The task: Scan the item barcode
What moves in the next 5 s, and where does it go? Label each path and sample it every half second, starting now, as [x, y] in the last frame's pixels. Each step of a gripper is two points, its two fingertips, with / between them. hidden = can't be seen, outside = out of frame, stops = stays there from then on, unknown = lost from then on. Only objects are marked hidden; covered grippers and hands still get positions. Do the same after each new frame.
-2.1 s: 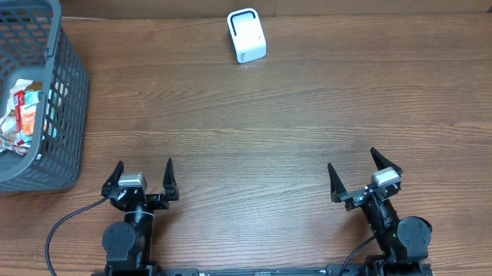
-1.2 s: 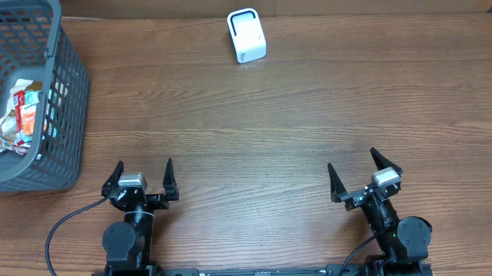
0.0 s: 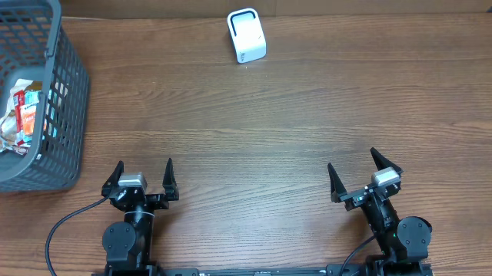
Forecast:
robot's left gripper: [127, 162]/[168, 161] [127, 162]/[168, 161] [124, 161]/[167, 161] [104, 161]/[160, 173] [114, 108]/[168, 123] [72, 58]/[128, 56] outside/[21, 52] outside/[21, 66] outside/[34, 83] outside/[32, 109] [20, 133]/[57, 119]

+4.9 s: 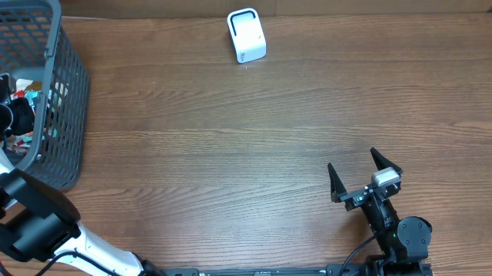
teal packet: [31, 116] [31, 116] [32, 113] [28, 101] hidden [88, 25] [217, 75] [261, 131] [256, 132] [255, 129] [256, 127]
small orange packet: hidden hidden hidden hidden hidden [78, 40] [211, 83] hidden hidden hidden hidden
robot's left gripper: [16, 131]/[55, 117] [31, 138]/[66, 125] [42, 134]/[61, 127] [16, 113]/[37, 105] outside [85, 67]/[113, 64] [196, 101]/[219, 106] [241, 144]/[259, 151] [238, 149]/[256, 155] [239, 146]/[257, 152] [239, 146]/[258, 151]

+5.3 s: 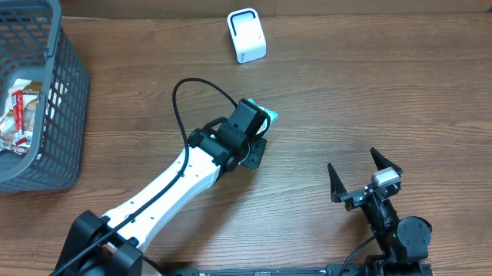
teal packet: [256, 126] [272, 120] [297, 131] [308, 144] stops
robot's left gripper: [239, 144]/[258, 149] [253, 137]/[271, 143] [286, 148]/[302, 158] [283, 147]/[312, 169] [294, 129]/[325, 152] [292, 132]/[320, 157] [295, 139]/[313, 156] [299, 130]/[315, 145] [284, 125]/[313, 150] [290, 135]/[317, 159] [296, 141]/[311, 156]

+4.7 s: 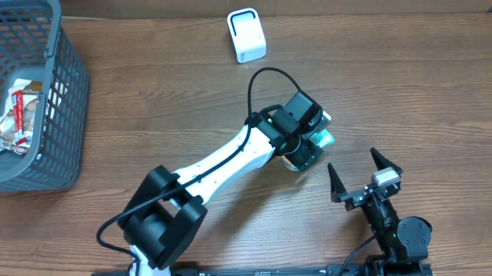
teal packet: [310, 146] [311, 145] [310, 148] [311, 150] [313, 148] [294, 142] [260, 133] [249, 155] [247, 157] stops
small orange packet: [296, 155] [296, 154] [293, 156] [291, 159] [292, 156] [275, 151] [247, 144] [239, 172] [233, 186] [230, 195] [230, 195]
robot's left gripper: [293, 137]/[314, 158] [298, 141]/[311, 154] [296, 145]/[309, 157] [298, 142]/[314, 158] [302, 141]/[314, 153] [293, 132]/[306, 143] [249, 129]/[264, 135] [231, 155]/[264, 163] [249, 103]/[284, 119] [289, 131]/[313, 154] [291, 146]/[311, 168]

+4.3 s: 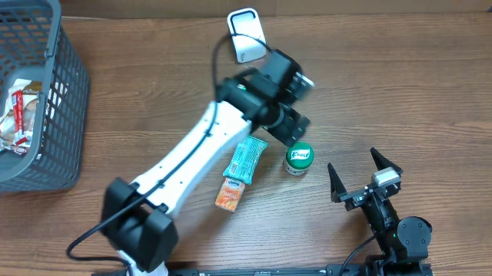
robot's left gripper: [274, 113]/[302, 134] [292, 143]/[314, 167] [289, 148]/[309, 170] [294, 154]/[306, 164] [285, 146]/[321, 157] [294, 146]/[315, 159] [294, 146]/[321, 156] [266, 128]/[301, 136] [205, 129]/[235, 131] [214, 152]/[238, 153] [218, 153]/[239, 154]

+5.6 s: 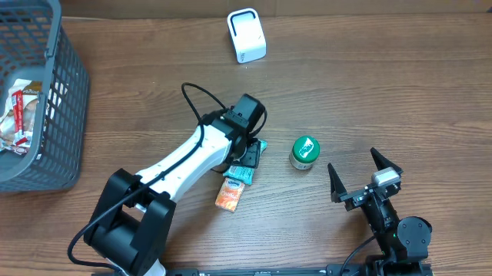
green-lidded jar: [304, 153] [304, 153] [304, 153] [304, 153] [304, 153] [304, 153] [304, 153] [305, 153] [307, 153] [309, 153] [323, 149]
robot's left gripper: [230, 156]/[252, 158] [212, 168]/[235, 171] [175, 163]/[197, 160] [160, 138]/[184, 131] [132, 113]/[170, 103] [127, 114]/[166, 104] stops
robot's right gripper: [328, 167]/[368, 151] [328, 167]/[368, 151] [328, 167]/[368, 151] [323, 171]/[363, 149] [337, 162]/[379, 147] [319, 124]/[327, 122] [266, 143]/[282, 142] [278, 137]/[317, 140] [284, 146]/[320, 148] [298, 149]/[324, 148] [316, 142]/[343, 141]

